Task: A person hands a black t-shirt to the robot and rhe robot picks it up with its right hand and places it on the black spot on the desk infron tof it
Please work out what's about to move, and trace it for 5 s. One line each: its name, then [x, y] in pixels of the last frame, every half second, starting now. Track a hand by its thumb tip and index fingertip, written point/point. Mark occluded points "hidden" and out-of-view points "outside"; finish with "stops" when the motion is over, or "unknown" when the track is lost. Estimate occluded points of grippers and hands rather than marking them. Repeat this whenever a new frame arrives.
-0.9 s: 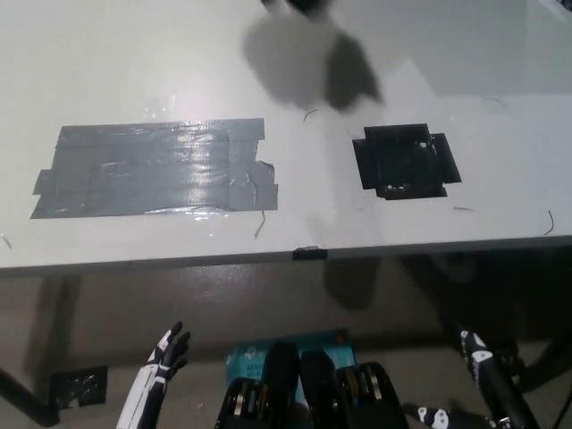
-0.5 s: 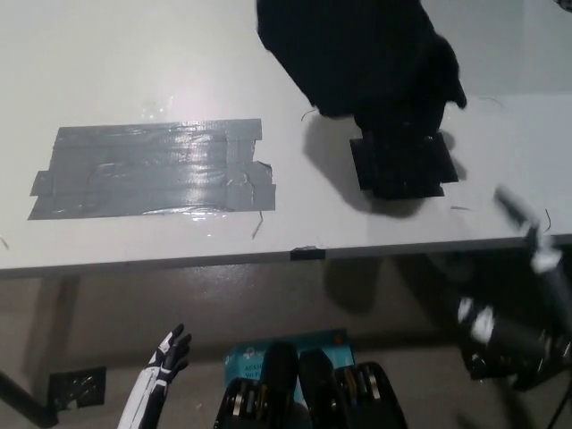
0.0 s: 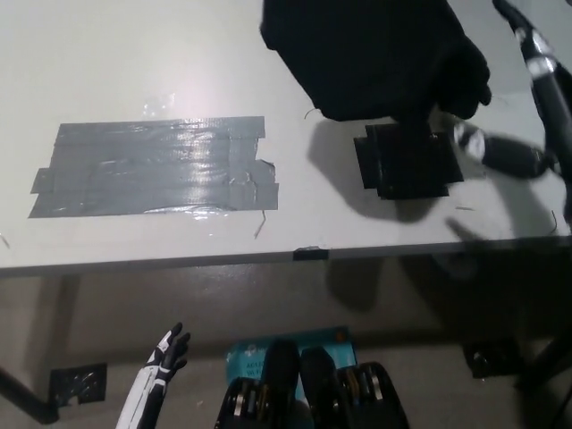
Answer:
black t-shirt: [374, 50] [370, 54] [364, 45] [372, 40] [394, 53] [404, 94] [386, 134] [379, 146] stops
left robot hand: [186, 347]/[180, 324] [188, 326]/[182, 304] [185, 317]/[179, 295] [182, 317]/[176, 294] [179, 316]/[173, 293] [177, 315]/[171, 293] [178, 311]/[172, 289] [179, 310]/[174, 288] [181, 312]/[176, 289] [185, 315]/[179, 292] [188, 328]/[183, 305]
right robot hand: [436, 121]/[496, 2] [439, 47]/[467, 1] [427, 13]/[434, 0] [427, 10]/[437, 0] [444, 4]/[454, 0] [434, 22]/[443, 0] [403, 99]/[397, 64] [402, 146]/[401, 94] [463, 146]/[449, 66] [479, 209]/[476, 89] [439, 334]/[491, 208]

